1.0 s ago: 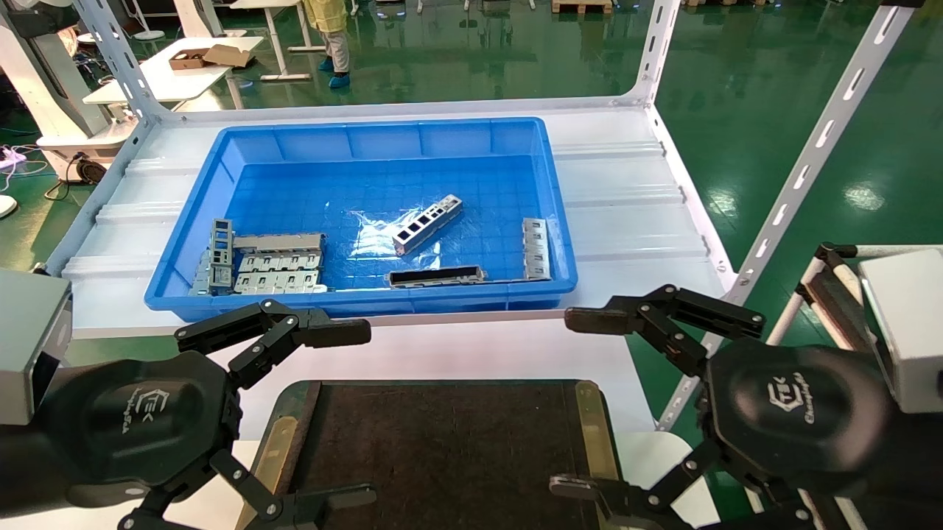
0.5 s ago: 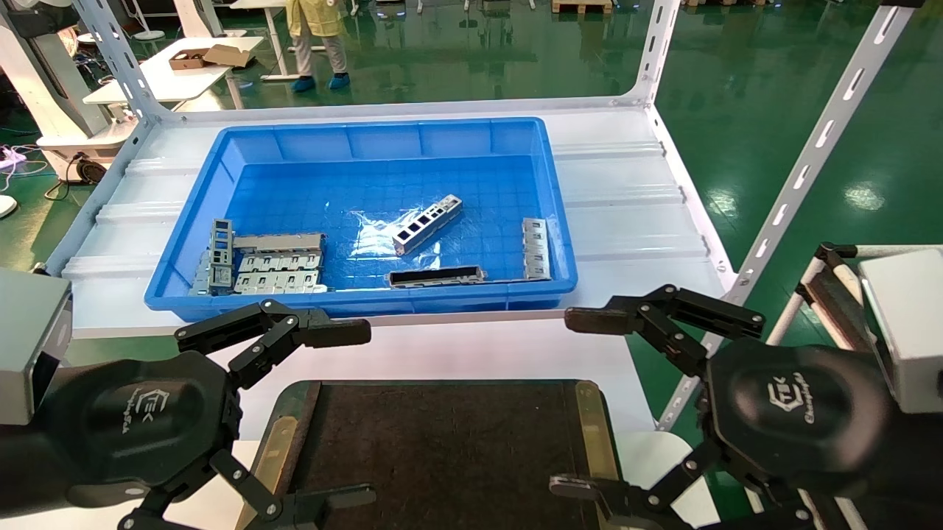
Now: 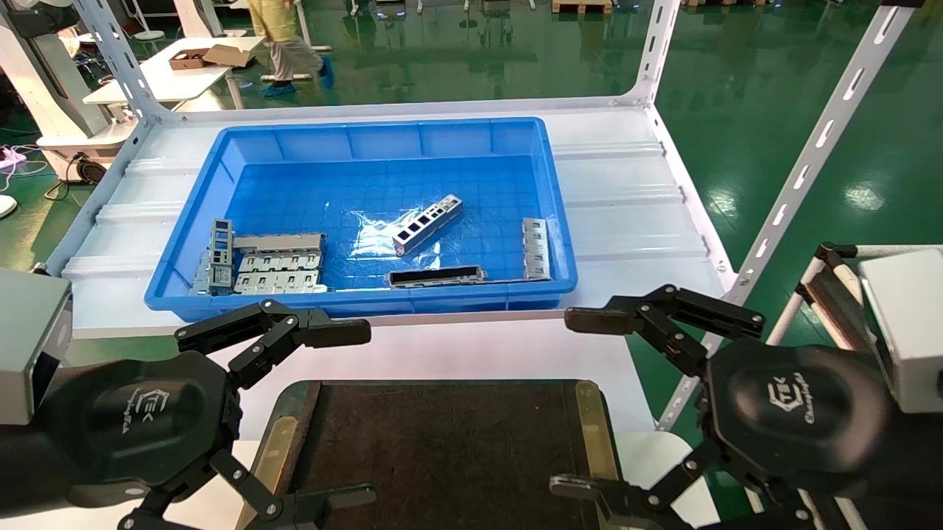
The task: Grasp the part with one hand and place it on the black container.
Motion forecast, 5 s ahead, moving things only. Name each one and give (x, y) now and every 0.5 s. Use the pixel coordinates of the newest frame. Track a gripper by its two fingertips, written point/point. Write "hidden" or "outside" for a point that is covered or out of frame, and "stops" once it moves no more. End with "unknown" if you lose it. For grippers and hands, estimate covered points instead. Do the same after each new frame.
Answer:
slotted silver metal part: (427, 225) (427, 225) (427, 225) (427, 225) (427, 225) (427, 225) (427, 224) (449, 212) (472, 200) (490, 253) (504, 403)
robot's left gripper: (360, 468)/(357, 341) (385, 400)/(370, 299) (420, 256)/(387, 201) (434, 218)/(397, 182) (425, 229)/(387, 197) (426, 236)/(391, 209) (418, 235)/(396, 218) (416, 203)/(406, 197) (452, 185)/(444, 178) (465, 263)/(459, 253) (480, 443)/(476, 429)
robot's right gripper: (613, 471)/(614, 341) (613, 471)/(614, 341) (613, 471)/(614, 341) (613, 471)/(614, 341) (613, 471)/(614, 341) (608, 463)/(610, 346) (594, 437)/(597, 363) (588, 410)/(589, 385) (587, 400)/(587, 394) stops

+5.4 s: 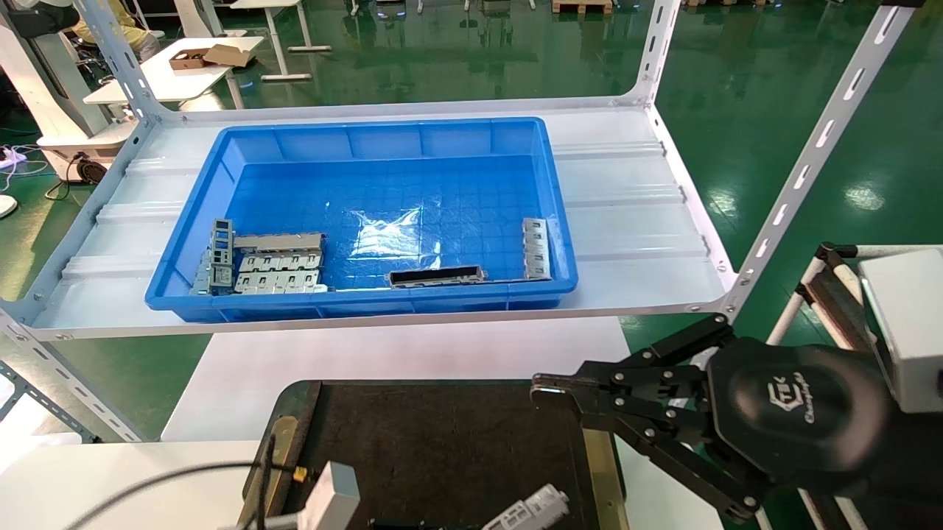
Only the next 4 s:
slotted silver metal part: (514, 523) (452, 453) (451, 434) (453, 433) (455, 432) (460, 436) stops
robot's left gripper: (481, 525)/(474, 513) (450, 476)/(441, 473) (448, 452)/(439, 453) (451, 444)/(442, 445) (451, 445)/(442, 447) (459, 433)/(443, 433) (465, 453)/(433, 440) (447, 523)/(412, 479) outside/(385, 478)
robot's right gripper: (587, 400)/(587, 394) (587, 400)/(587, 394) (587, 400)/(587, 394) (587, 400)/(587, 394) (587, 400)/(587, 394) (588, 410)/(589, 385) (595, 438)/(597, 362) (608, 463)/(610, 346) (613, 471)/(614, 341)

